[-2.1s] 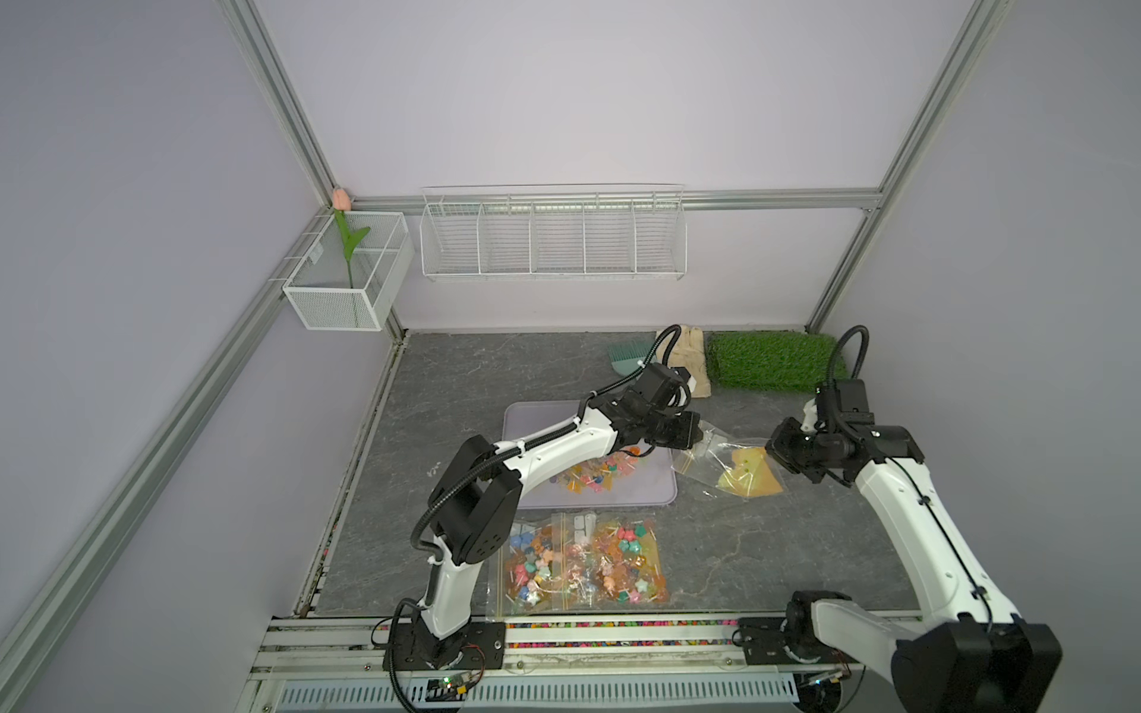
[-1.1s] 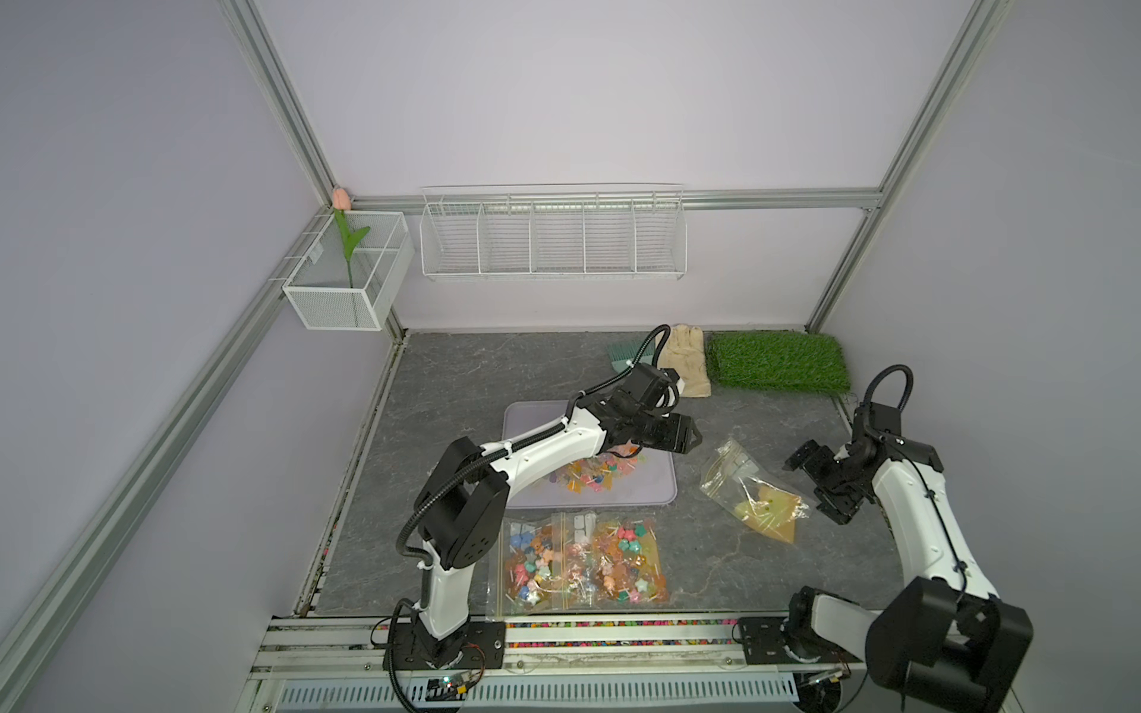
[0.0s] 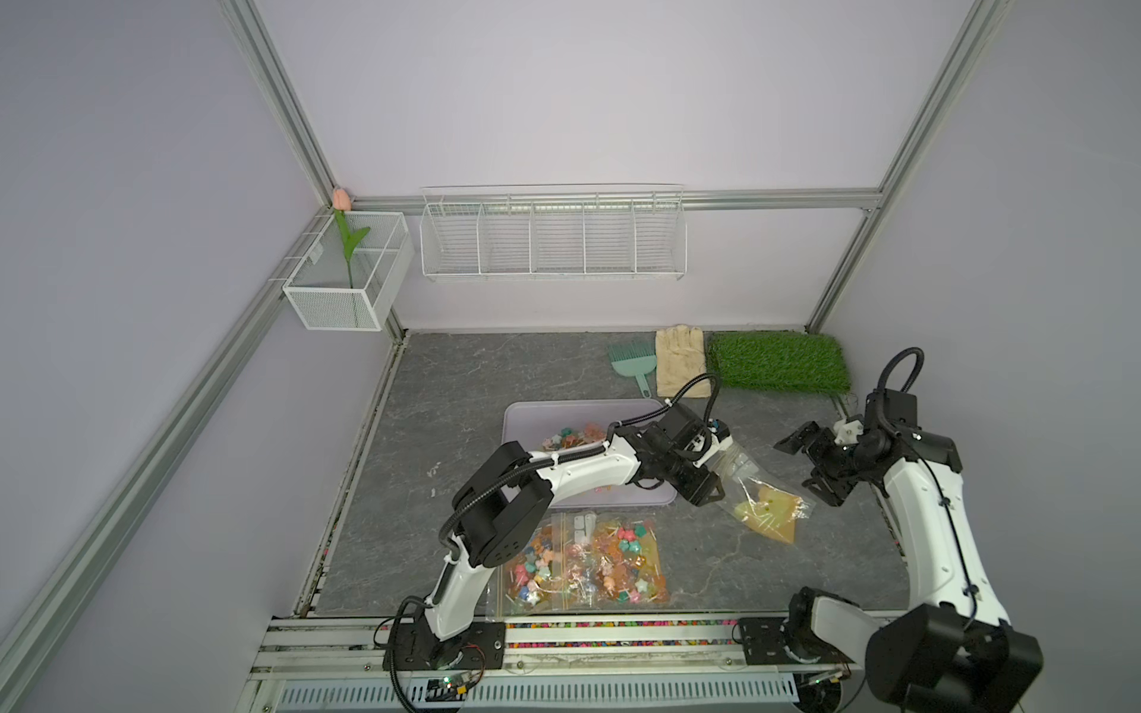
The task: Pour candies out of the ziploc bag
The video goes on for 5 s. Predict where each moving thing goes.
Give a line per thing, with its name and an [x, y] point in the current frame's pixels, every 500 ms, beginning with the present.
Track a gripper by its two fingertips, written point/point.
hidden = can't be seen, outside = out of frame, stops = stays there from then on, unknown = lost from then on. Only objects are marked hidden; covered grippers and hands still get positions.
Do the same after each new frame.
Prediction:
clear ziploc bag with yellow patch: [752, 490] [751, 486] [749, 473] [756, 428] [764, 397] [763, 410] [762, 423] stops
robot's left gripper: [707, 481]/[725, 498] [716, 487]/[718, 488] [719, 448]/[720, 450] [716, 420]/[717, 421] [735, 396]/[737, 397] [743, 441]/[745, 442] [757, 435]/[771, 441] [710, 429]/[746, 446] [582, 395]/[629, 403] [525, 501]/[563, 495] [544, 549]/[575, 540]
robot's right gripper: [778, 446]/[803, 481] [778, 446]/[803, 481] [778, 451]/[805, 486] [782, 456]/[813, 487] [781, 457]/[814, 487] [788, 445]/[822, 476] [789, 445]/[822, 476] [783, 443]/[818, 471] [699, 441]/[743, 445] [648, 497]/[693, 492] [653, 526]/[696, 524]

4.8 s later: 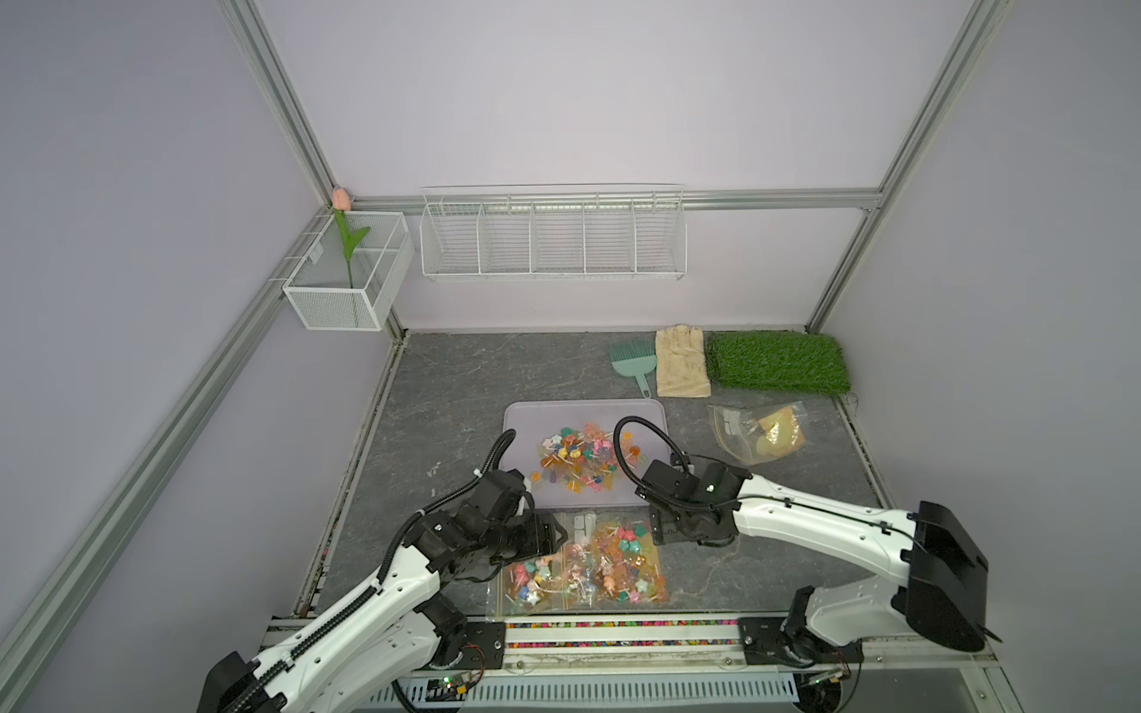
robot's left gripper: [533, 546]/[566, 536] [553, 551]/[582, 542] [527, 527]/[554, 515] [479, 538]/[502, 517] [479, 541]/[501, 519] [481, 543]/[504, 521] [481, 543]/[504, 521] [485, 541]/[507, 519] [499, 533]/[525, 513] [534, 529]/[560, 516] [552, 534]/[569, 527]
robot's right gripper: [657, 524]/[699, 521] [645, 527]/[686, 524] [592, 514]/[634, 506] [551, 544]/[598, 530] [548, 548]/[586, 538] [550, 546]/[577, 539] [547, 547]/[574, 541] [555, 545]/[566, 542] [576, 536]/[578, 536] [591, 533]/[598, 532] [584, 534]/[598, 531]

